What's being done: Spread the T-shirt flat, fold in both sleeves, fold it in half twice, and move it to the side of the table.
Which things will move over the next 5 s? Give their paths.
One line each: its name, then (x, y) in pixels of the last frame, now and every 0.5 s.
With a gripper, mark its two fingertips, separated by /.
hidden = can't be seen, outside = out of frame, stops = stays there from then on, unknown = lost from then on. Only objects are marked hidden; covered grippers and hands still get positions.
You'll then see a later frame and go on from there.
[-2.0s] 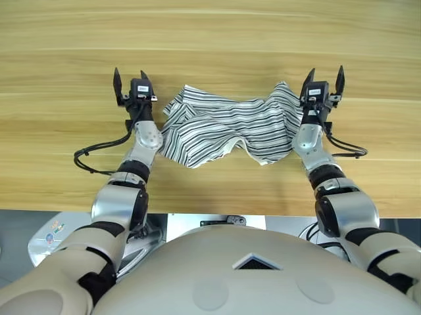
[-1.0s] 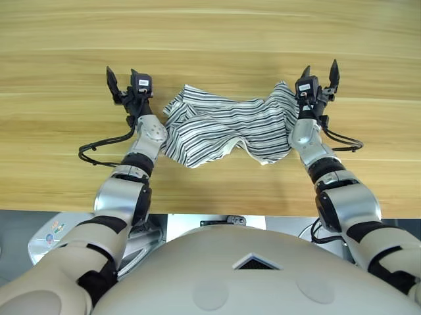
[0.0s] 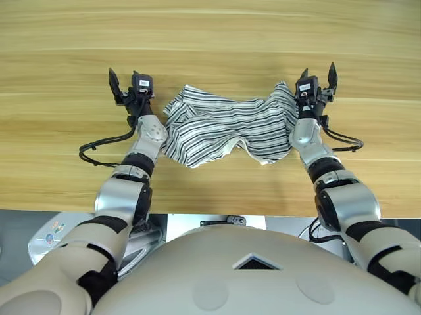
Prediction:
left gripper: (110, 68)/(134, 70) (111, 67)/(136, 70) (114, 67)/(138, 70) (115, 69)/(139, 71) (115, 72)/(140, 72) (146, 93)/(165, 99) (177, 113)/(191, 127) (207, 133)/(216, 154) (202, 148)/(209, 167) (199, 141)/(206, 161) (199, 139)/(206, 157)
right gripper: (307, 68)/(333, 62) (310, 67)/(335, 62) (317, 67)/(343, 65) (324, 70)/(350, 71) (331, 73)/(357, 77) (308, 111)/(329, 106) (284, 148)/(300, 134) (261, 186)/(272, 163) (267, 174)/(278, 153) (271, 167)/(278, 155) (278, 156)/(283, 149)

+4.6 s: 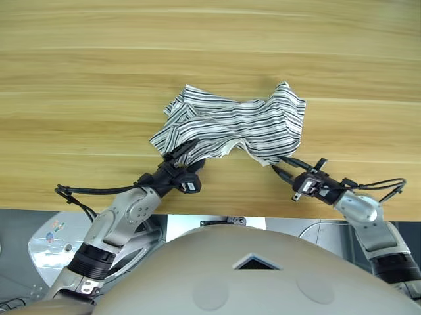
black and white striped T-shirt: (232, 126) (230, 124) (228, 122) (225, 121) (226, 117) (233, 106) (238, 96) (238, 97) (237, 97) (237, 96) (236, 100)
left gripper: (199, 139)/(205, 158) (199, 139)/(206, 157) (199, 138)/(206, 156) (208, 135)/(217, 153) (217, 134)/(226, 152) (219, 135)/(229, 152) (213, 130)/(224, 146) (205, 123)/(215, 137) (196, 116)/(206, 127) (191, 110)/(196, 117) (148, 94)/(153, 100)
right gripper: (272, 165)/(278, 156) (280, 154)/(284, 147) (288, 143)/(290, 137) (290, 109)/(293, 103) (289, 71)/(292, 65) (291, 33)/(294, 27) (298, 9)/(301, 3) (295, 14)/(298, 8) (293, 18)/(296, 11) (291, 19)/(293, 12) (310, 46)/(313, 41)

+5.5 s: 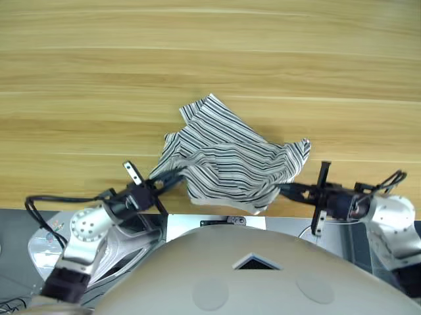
black and white striped T-shirt: (228, 159) (203, 7) (225, 119) (224, 122) (224, 126) (225, 127) (229, 124) (243, 112) (238, 113) (212, 118) (196, 123)
left gripper: (184, 168)/(184, 176) outside (195, 169)/(194, 175) (182, 172)/(187, 182) (125, 137)/(150, 155) (101, 98)/(134, 112) (111, 73)/(141, 76) (118, 61)/(149, 64) (148, 89)/(179, 105) (107, 107)/(141, 116) (71, 121)/(109, 122)
right gripper: (278, 190)/(276, 185) outside (269, 175)/(266, 170) (278, 179)/(276, 173) (292, 169)/(297, 156) (279, 127)/(288, 111) (260, 77)/(270, 65) (282, 52)/(294, 44) (262, 36)/(276, 28) (268, 133)/(279, 121) (264, 151)/(274, 139)

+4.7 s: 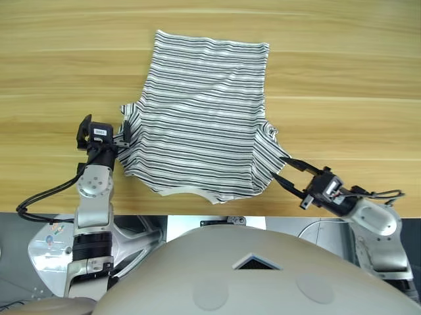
black and white striped T-shirt: (201, 121) (193, 125) (210, 118) (212, 118) (214, 117) stops
left gripper: (90, 114)/(126, 120) (59, 126)/(97, 124) (47, 69)/(87, 61) (80, 106)/(107, 112) (113, 144)/(127, 164) (130, 139)/(137, 165) (140, 144)/(141, 160) (141, 148)/(140, 156) (152, 140)/(151, 147) (147, 122)/(151, 130) (114, 92)/(132, 101)
right gripper: (270, 172)/(280, 157) (259, 136)/(270, 126) (287, 115)/(301, 109) (320, 82)/(336, 77) (353, 49)/(370, 44) (365, 41)/(383, 37) (369, 43)/(387, 39) (370, 46)/(388, 44) (363, 57)/(380, 53) (354, 66)/(371, 61) (346, 70)/(363, 65)

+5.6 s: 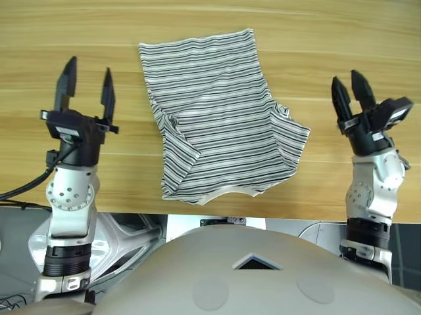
black and white striped T-shirt: (217, 118) (216, 118) (216, 118) (210, 110) (210, 111) (209, 111) stops
left gripper: (75, 56)/(109, 67) (152, 103)/(164, 118) (175, 102)/(184, 118) (170, 88)/(178, 105) (159, 81)/(171, 97) (147, 74)/(163, 89) (139, 78)/(156, 93) (135, 100)/(149, 115) (131, 121)/(141, 136) (146, 156)/(151, 171) (163, 166)/(162, 184)
right gripper: (335, 76)/(353, 70) (338, 145)/(352, 133) (310, 144)/(320, 133) (295, 138)/(304, 127) (287, 128)/(292, 119) (278, 117)/(281, 110) (274, 112)/(276, 106) (278, 114)/(282, 106) (281, 117)/(288, 106) (287, 142)/(293, 132) (276, 167)/(279, 158)

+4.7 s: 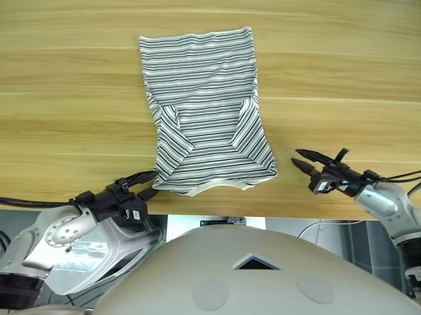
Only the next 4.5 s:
black and white striped T-shirt: (207, 112) (207, 112) (207, 112) (207, 112) (207, 112) (207, 112) (207, 112) (207, 111) (209, 114) (214, 133)
left gripper: (158, 173)/(159, 189) (167, 161)/(164, 180) (172, 165)/(168, 184) (175, 163)/(169, 183) (178, 162)/(172, 183) (180, 161)/(173, 182) (180, 162)/(174, 180) (179, 165)/(176, 170) (178, 161)/(175, 166) (178, 159)/(174, 167)
right gripper: (291, 158)/(295, 150) (266, 173)/(268, 163) (272, 174)/(274, 165) (275, 179)/(278, 161) (266, 176)/(267, 155) (266, 174)/(267, 158) (270, 174)/(270, 163) (266, 174)/(265, 169) (267, 174)/(266, 170) (272, 177)/(273, 172)

